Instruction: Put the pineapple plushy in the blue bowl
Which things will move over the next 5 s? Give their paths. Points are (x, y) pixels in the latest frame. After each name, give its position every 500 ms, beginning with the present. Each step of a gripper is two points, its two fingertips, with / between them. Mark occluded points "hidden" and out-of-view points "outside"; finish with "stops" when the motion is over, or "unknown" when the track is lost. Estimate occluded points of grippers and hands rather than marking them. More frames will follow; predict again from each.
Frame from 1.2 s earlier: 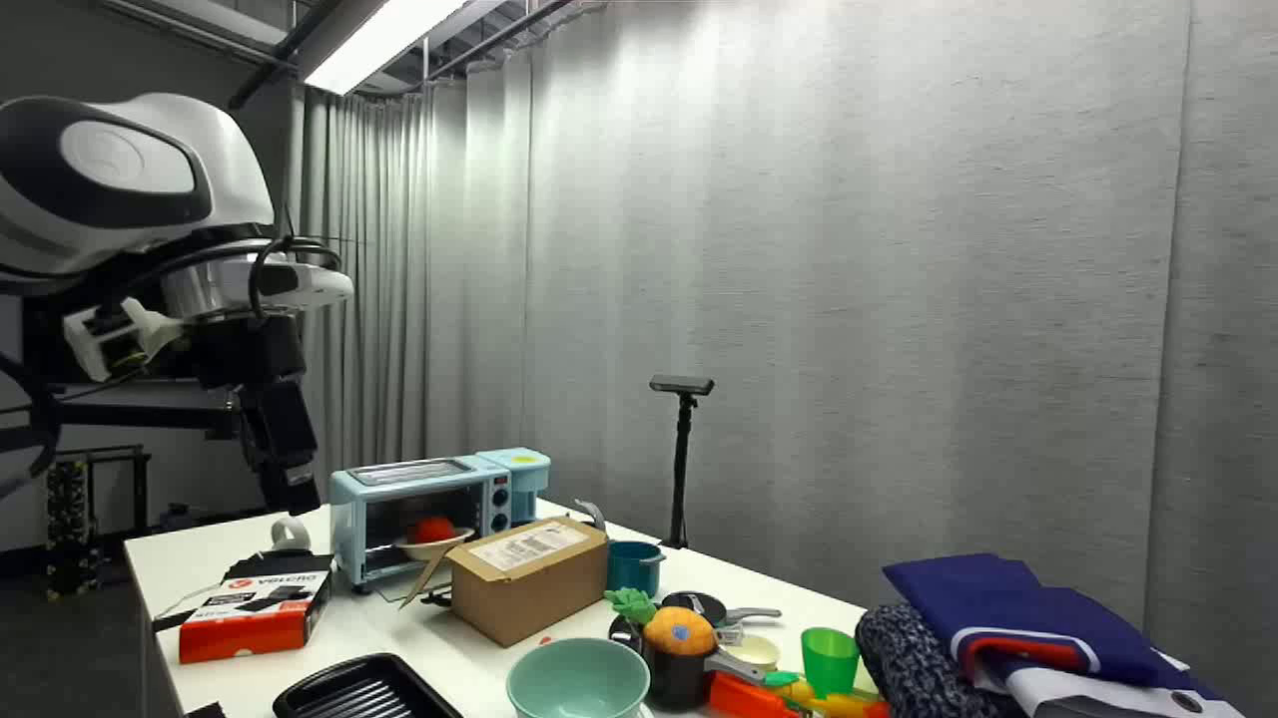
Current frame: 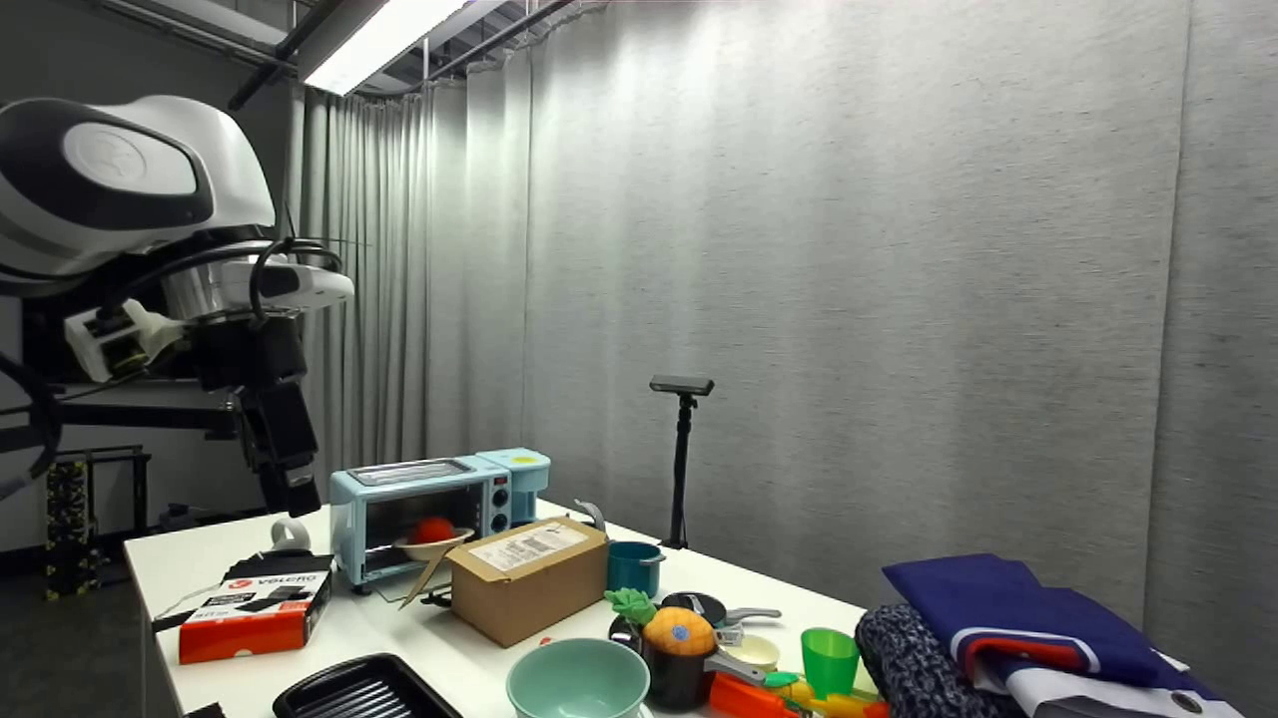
gripper: (310, 507)/(288, 506) (400, 520)/(387, 508) (547, 540)/(516, 520) (610, 554)/(571, 530) (610, 552)/(571, 528) (621, 564)/(576, 542) (664, 584)/(612, 564) (693, 614)/(644, 592) (703, 633)/(658, 610) (696, 642)/(667, 624) (690, 623)/(687, 621)

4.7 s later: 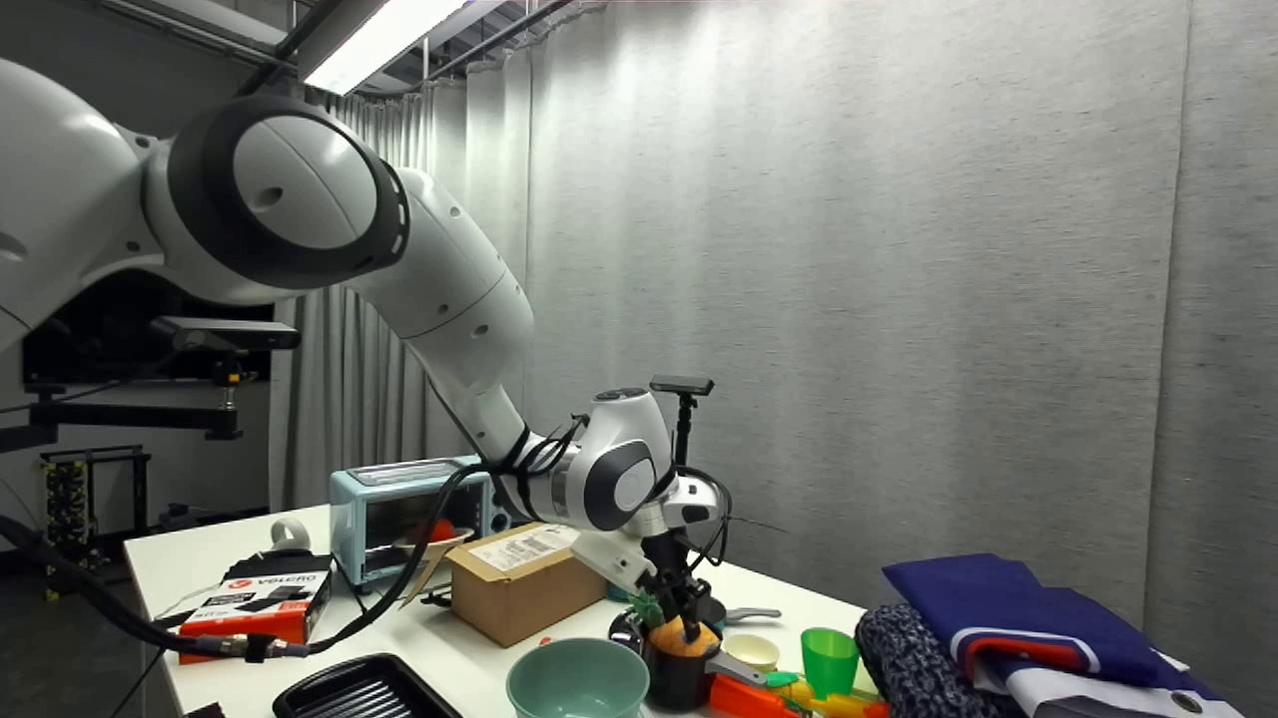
pineapple plush toy: (675, 632) (675, 626) (673, 626) (674, 630) (676, 632) (673, 586) (642, 531) (599, 545) (584, 591) (577, 640) (571, 688)
gripper: (694, 636)/(674, 623) (693, 620)/(691, 619) (705, 627)/(679, 610) (695, 652)/(659, 620) (690, 651)/(673, 635) (684, 606)/(677, 602) (651, 521)/(643, 519) (605, 540)/(597, 539) (593, 585)/(585, 582) (586, 633)/(571, 627) (613, 649)/(567, 629)

